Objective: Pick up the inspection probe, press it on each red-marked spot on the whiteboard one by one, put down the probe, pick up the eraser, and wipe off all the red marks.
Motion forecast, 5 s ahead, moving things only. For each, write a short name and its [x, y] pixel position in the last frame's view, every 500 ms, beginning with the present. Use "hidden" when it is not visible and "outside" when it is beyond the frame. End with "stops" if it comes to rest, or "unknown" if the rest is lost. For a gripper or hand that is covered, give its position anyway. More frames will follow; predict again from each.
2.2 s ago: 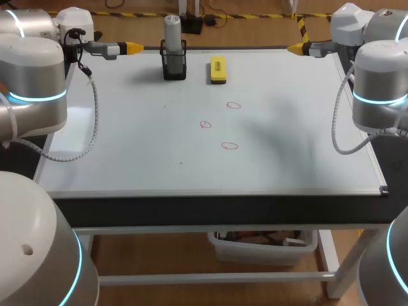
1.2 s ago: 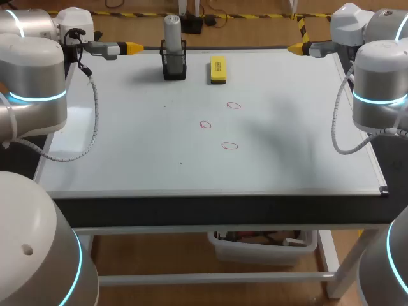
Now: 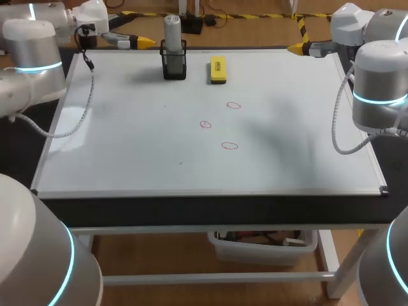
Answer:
grey cylindrical inspection probe: [174, 45] [174, 45] [174, 45] [174, 45] [174, 45] [174, 44] [175, 33] [173, 21] [164, 10] [148, 20] [131, 30]
robot's left gripper: [145, 27] [162, 25] [175, 28] [181, 28] [180, 30] [179, 30] [181, 19] [179, 4] outside outside [129, 13]

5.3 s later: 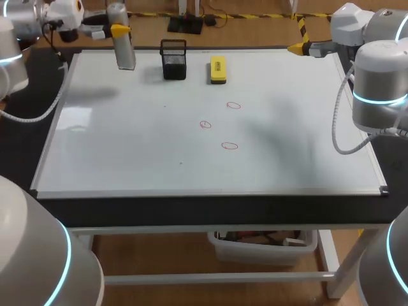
robot's right gripper: [309, 34] [309, 34] [299, 28] [274, 21] [257, 18] [254, 17] [254, 17] [239, 36] [230, 54] [226, 60] [221, 64]

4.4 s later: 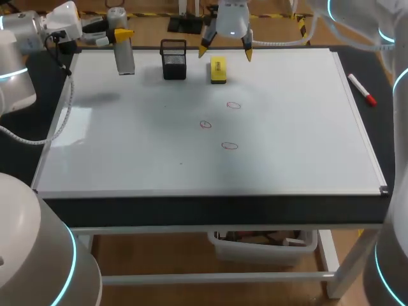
yellow whiteboard eraser: [218, 69] [218, 69] [218, 69] [218, 69] [218, 69] [218, 69] [226, 65] [235, 60] [258, 59] [287, 63] [301, 68]
robot's right gripper: [226, 59] [223, 63] [221, 64] [220, 66] [219, 68] [220, 67] [221, 67] [231, 58] [263, 55] [291, 61] [306, 67]

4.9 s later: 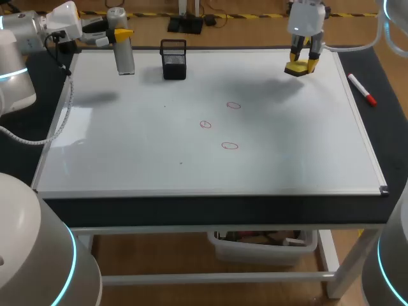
grey cylindrical inspection probe: [122, 41] [122, 41] [122, 41] [122, 41] [138, 53] [169, 67] [192, 80] [201, 88] [204, 94] [205, 96] [205, 97]
yellow whiteboard eraser: [299, 68] [310, 71] stops
robot's left gripper: [126, 24] [126, 24] [126, 24] [126, 24] [139, 34] [174, 50] [198, 64] [208, 72] [211, 77] [212, 80] [213, 82]
robot's right gripper: [304, 66] [315, 69] [318, 71] stops

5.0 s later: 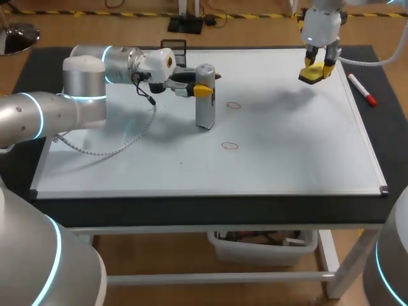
grey cylindrical inspection probe: [205, 97] [205, 97] [202, 95] [188, 85] [173, 75] [144, 69] [116, 62] [113, 63] stops
yellow whiteboard eraser: [313, 73] [313, 73] [313, 73] [313, 73] [313, 73] [313, 73] [313, 73] [304, 75] [279, 85] [250, 100] [225, 115]
robot's left gripper: [213, 82] [212, 83] [213, 84] [208, 74] [179, 61] [144, 53] [120, 46] [115, 46] stops
robot's right gripper: [318, 72] [318, 72] [318, 72] [318, 72] [318, 72] [318, 72] [318, 72] [316, 73] [284, 84] [243, 95] [218, 114]

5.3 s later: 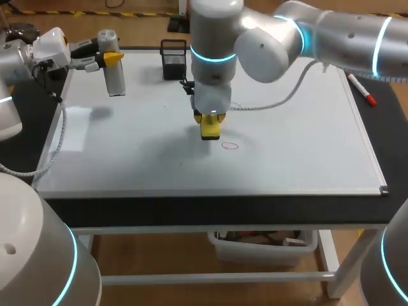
grey cylindrical inspection probe: [112, 63] [112, 63] [112, 63] [112, 63] [112, 63] [112, 63] [112, 63] [112, 63] [112, 63] [112, 63] [132, 67]
yellow whiteboard eraser: [210, 124] [207, 125] [203, 125] [204, 125] [211, 123] [221, 116] [243, 102] [283, 89] [306, 86] [311, 85] [311, 85]
robot's left gripper: [115, 46] [115, 46] [115, 46] [115, 46] [115, 46] [115, 46] [115, 46] [115, 46] [115, 46] [115, 46] [141, 52]
robot's right gripper: [210, 120] [204, 118] [199, 121] [203, 123] [213, 121] [220, 115] [241, 95] [287, 87] [314, 83] stops

